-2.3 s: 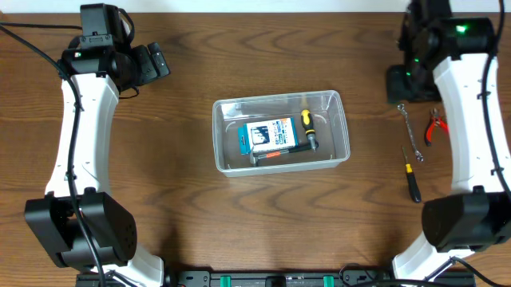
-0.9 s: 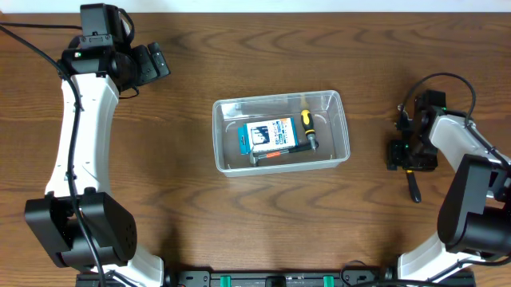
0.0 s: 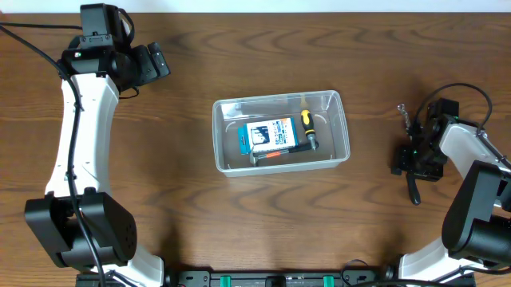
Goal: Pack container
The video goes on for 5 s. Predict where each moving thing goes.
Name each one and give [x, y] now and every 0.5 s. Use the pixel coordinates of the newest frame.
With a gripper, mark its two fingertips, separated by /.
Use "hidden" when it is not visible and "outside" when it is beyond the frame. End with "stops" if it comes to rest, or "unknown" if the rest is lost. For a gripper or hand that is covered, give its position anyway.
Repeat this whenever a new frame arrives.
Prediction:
slim black-handled screwdriver: [411, 176] [411, 176] [410, 176] [411, 175] [413, 167] [414, 158] [408, 131] [370, 115] [317, 110] [302, 116] [300, 134]
robot's right gripper: [395, 173]/[416, 177] [397, 178]/[421, 181] [404, 176]/[412, 176] [408, 175]/[413, 175] [408, 174]/[412, 175] [412, 157]/[416, 158] [411, 125]/[415, 126] [356, 109]/[360, 108] [310, 108]/[314, 107] [296, 113]/[300, 111] [293, 132]/[297, 130]

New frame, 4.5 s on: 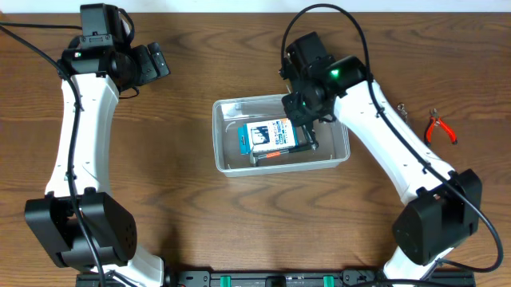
slim black-handled screwdriver: [301, 116] [300, 135] [300, 142] [300, 153] [305, 167] stops
robot's right gripper: [295, 113]/[299, 111] [293, 132]/[297, 130] [294, 137]/[297, 136] [289, 143]/[302, 137] [300, 119]/[314, 114] [389, 104]/[408, 104] [401, 133]/[418, 133] [402, 132]/[420, 131] [411, 129]/[427, 129] [398, 137]/[416, 136] [404, 138]/[407, 138]

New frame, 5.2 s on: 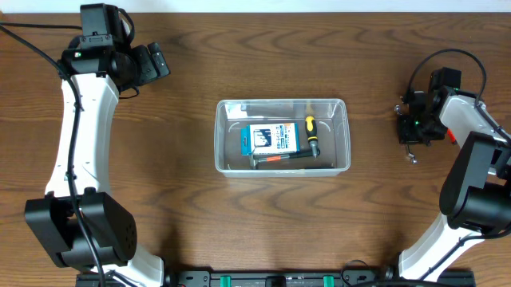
silver wrench: [406, 134] [406, 102] [387, 81] [302, 104] [294, 124] [288, 141] [289, 145] stops
robot's right gripper: [405, 138]/[405, 138] [411, 121]/[411, 121] [383, 81]/[383, 81] [308, 110]/[308, 110] [293, 131]/[293, 131] [291, 144]/[291, 143] [288, 147]/[290, 141] [293, 118]/[302, 109] [391, 98]/[406, 96] [406, 126]/[426, 126] [422, 133]/[440, 137]

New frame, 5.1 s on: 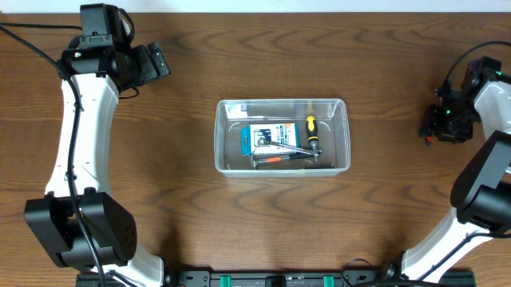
red-handled pliers: [439, 128] [439, 128] [439, 128] [439, 128] [441, 124] [445, 116] [449, 108] [397, 79] [310, 103] [292, 118] [291, 128]
robot's right gripper: [421, 134]/[439, 138] [426, 130]/[444, 135] [429, 124]/[447, 129] [423, 129]/[440, 134] [426, 132]/[433, 134] [428, 135]/[429, 135] [438, 114]/[439, 115] [389, 91]/[390, 91] [301, 121]/[301, 120] [290, 148]/[290, 147] [287, 156]/[293, 148]

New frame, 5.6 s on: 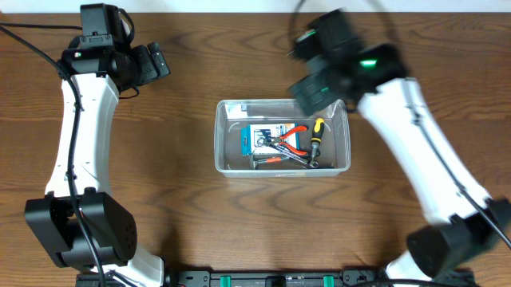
robot's right gripper: [302, 96]/[339, 74] [394, 68]/[444, 62] [396, 68]/[446, 62] [397, 67]/[448, 62] [464, 86]/outside [477, 149]/outside [413, 149]/[462, 157] [399, 151]/[442, 157] [385, 152]/[426, 156] [377, 155]/[416, 158] [363, 162]/[406, 156]

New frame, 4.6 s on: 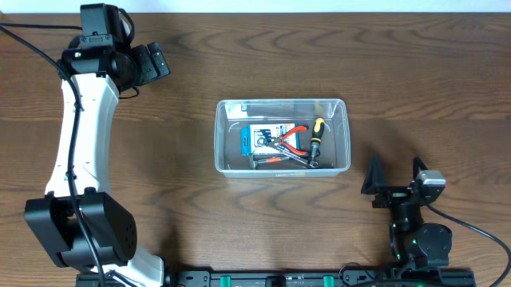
robot's left gripper: [125, 82]/[162, 65] [125, 82]/[162, 65] [125, 82]/[162, 65] [126, 82]/[162, 65] [126, 82]/[162, 65] [125, 82]/[162, 65] [107, 66]/[146, 47] [25, 73]/[82, 44] [26, 171]/[82, 144] [79, 184]/[124, 163] [100, 173]/[140, 155]
robot's right gripper: [372, 157]/[413, 157] [363, 162]/[406, 156] stops

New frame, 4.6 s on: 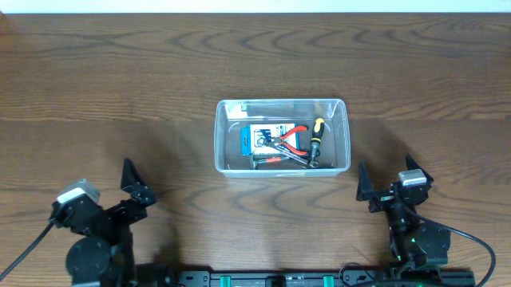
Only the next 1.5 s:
robot's left gripper: [85, 181]/[128, 161] [103, 175]/[142, 157] [110, 174]/[147, 157] [116, 177]/[152, 160]

